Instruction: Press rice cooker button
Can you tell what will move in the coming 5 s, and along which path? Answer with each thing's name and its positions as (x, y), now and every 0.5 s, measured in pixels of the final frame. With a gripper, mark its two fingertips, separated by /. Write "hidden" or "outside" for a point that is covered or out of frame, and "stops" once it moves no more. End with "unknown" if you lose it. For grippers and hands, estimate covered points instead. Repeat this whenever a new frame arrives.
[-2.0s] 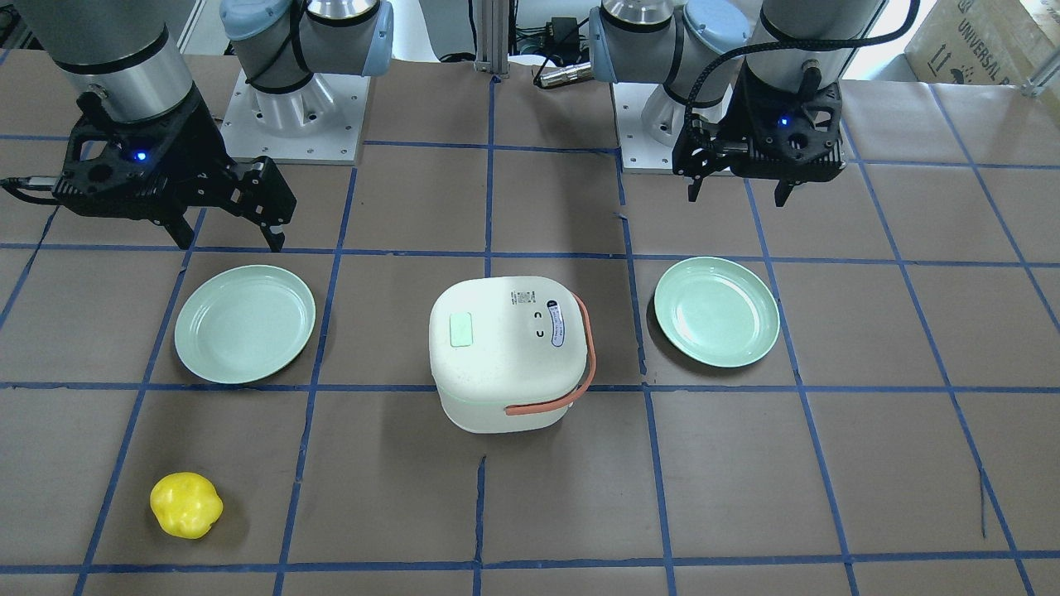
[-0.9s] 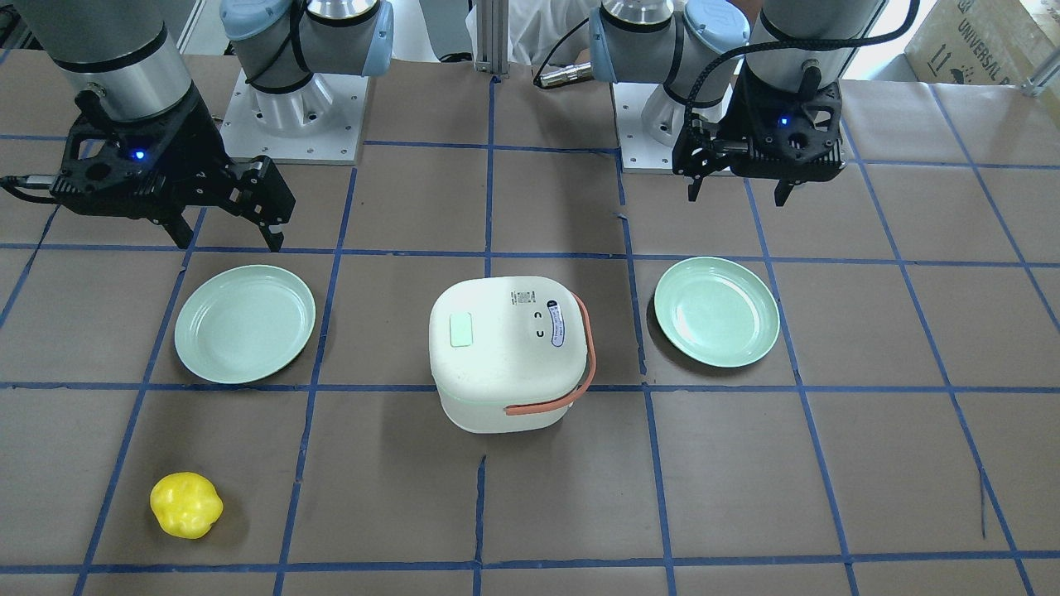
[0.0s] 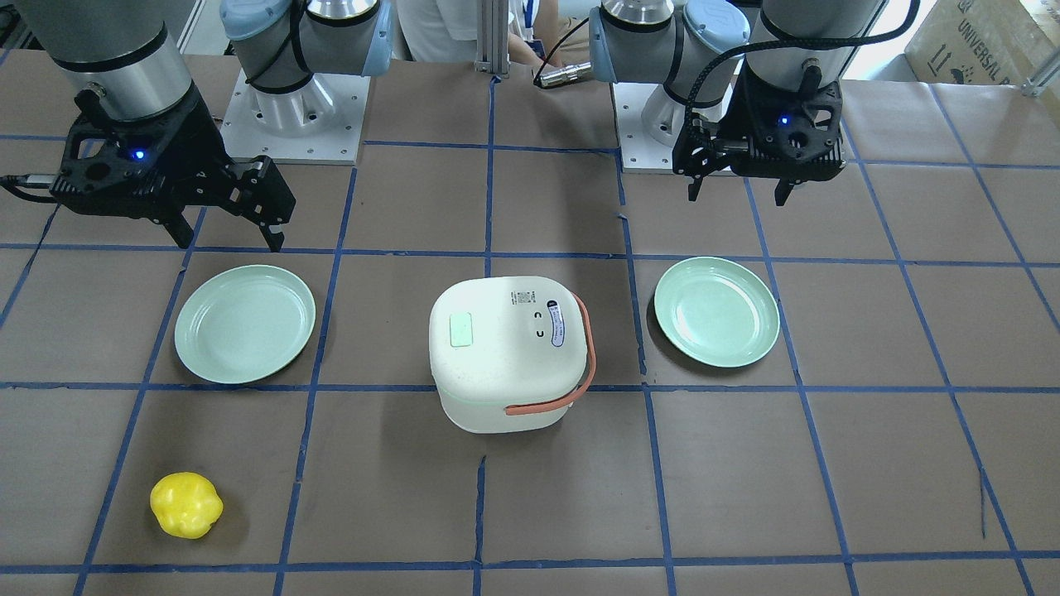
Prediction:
robot's right gripper: (276, 247)/(192, 243) (282, 235)/(202, 231) (288, 250)/(258, 250) (363, 290)/(362, 290) (402, 322)/(401, 322) (421, 341)/(421, 341) (453, 356)/(453, 356) (462, 354)/(462, 354) (459, 346)/(459, 346) (457, 341)/(457, 341) (456, 336)/(456, 336)

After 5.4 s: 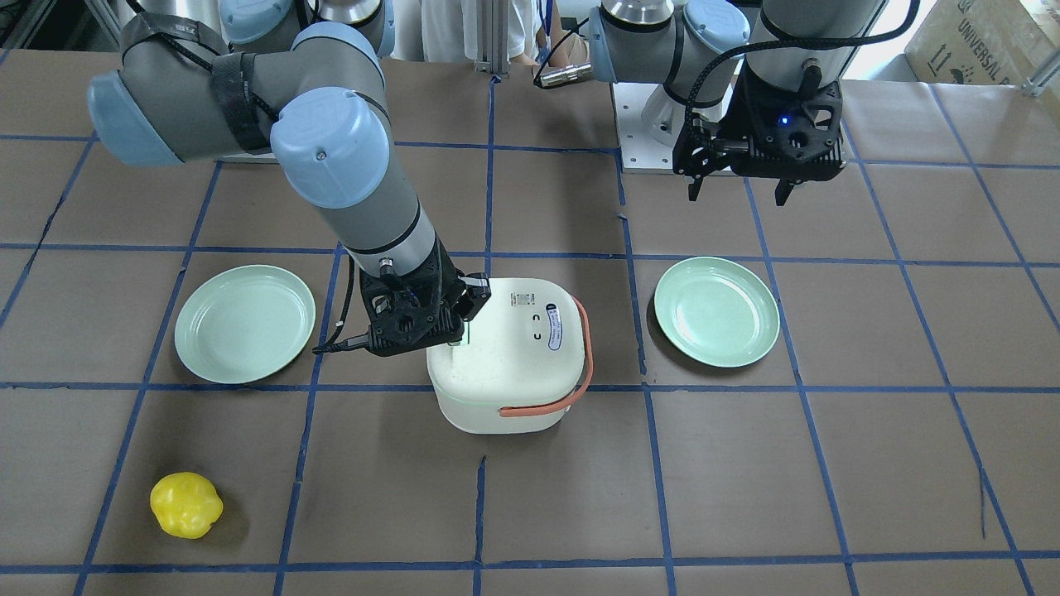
robot's right gripper: (455, 335)/(455, 335) (451, 331)/(451, 331) (426, 305)/(421, 306) (356, 307)/(296, 310) (269, 319)/(176, 312) (257, 267)/(165, 258) (248, 239)/(159, 230) (254, 229)/(165, 220) (259, 230)/(172, 223) (265, 231)/(183, 228) (265, 231)/(182, 228)

